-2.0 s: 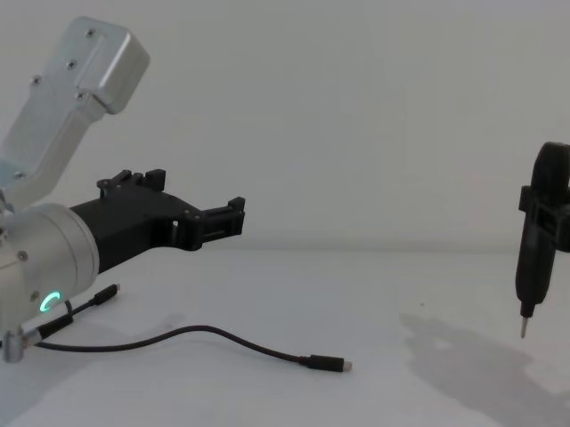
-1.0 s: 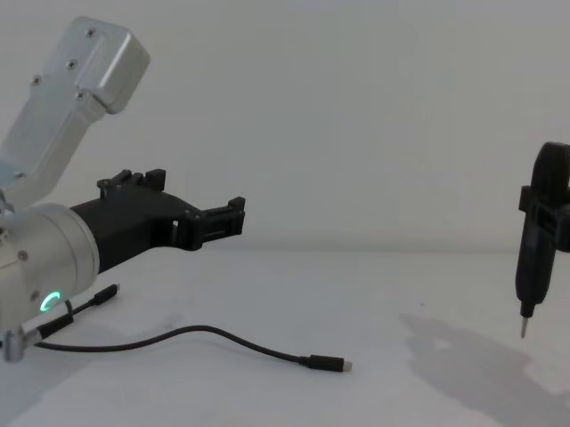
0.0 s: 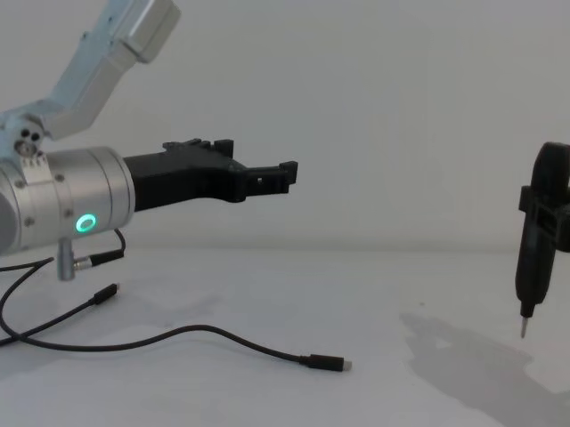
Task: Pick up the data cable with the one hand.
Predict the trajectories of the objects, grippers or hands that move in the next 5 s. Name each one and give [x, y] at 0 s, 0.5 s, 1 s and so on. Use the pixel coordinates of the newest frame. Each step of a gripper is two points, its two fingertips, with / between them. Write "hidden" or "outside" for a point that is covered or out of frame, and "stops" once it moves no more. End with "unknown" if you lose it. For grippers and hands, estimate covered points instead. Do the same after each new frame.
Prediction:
left gripper: [226, 152]/[291, 176] [231, 155]/[289, 164] [229, 177]/[285, 185] [222, 217]/[279, 238] [220, 238]/[278, 258] [239, 227]/[297, 237] [232, 236]/[288, 254] [218, 262]/[272, 285] [205, 287]/[256, 316] [191, 295]/[241, 324] [180, 302]/[229, 333]

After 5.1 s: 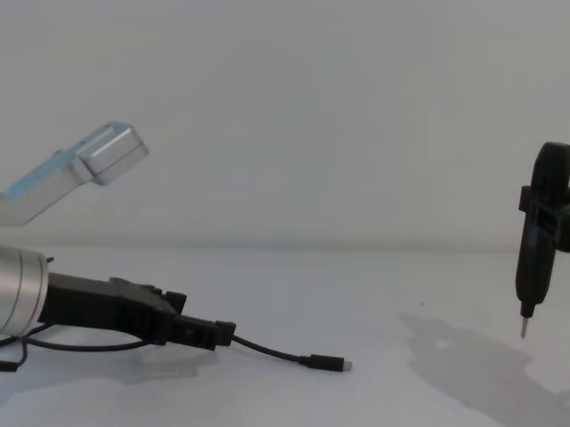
black data cable: [160, 336] [160, 336] [160, 336] [160, 336] [160, 336] [161, 337] [162, 338] [163, 339] [163, 339] [163, 336] [166, 324]
black voltage tester pen: [541, 230] [541, 230] [541, 230] [541, 230] [541, 230] [540, 230] [538, 228] [536, 227] [477, 208] [403, 198] [376, 200]
left gripper: [178, 304]/[228, 334] [171, 308]/[221, 337] [167, 314]/[217, 344] [166, 323]/[213, 350] [175, 329]/[203, 346] [179, 332]/[196, 343] [180, 333]/[193, 342] [181, 335]/[189, 340] [182, 335]/[189, 340] [182, 332]/[190, 337] [186, 318]/[193, 324]
right gripper: [525, 199]/[559, 197] [525, 199]/[559, 197] [525, 199]/[559, 197] [525, 199]/[559, 197] [525, 199]/[559, 197] [525, 199]/[558, 196] [523, 198]/[557, 195] [521, 197]/[555, 194] [464, 179]/[496, 177] [390, 172]/[420, 170] [362, 175]/[392, 173]

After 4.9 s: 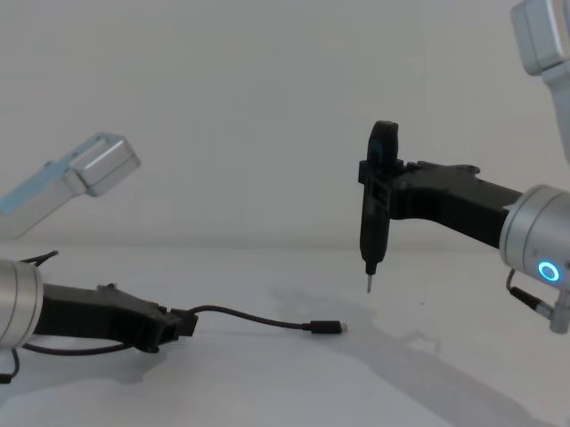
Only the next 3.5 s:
black voltage tester pen: [378, 198] [368, 212] [359, 227] [354, 232] [356, 231] [358, 230] [357, 234] [353, 231]
right gripper: [364, 173]/[395, 171] [354, 186]/[384, 184] [345, 201]/[375, 198] [340, 206]/[370, 204] [342, 205]/[372, 203] [344, 205]/[374, 203] [342, 209]/[372, 206] [338, 206]/[369, 204]

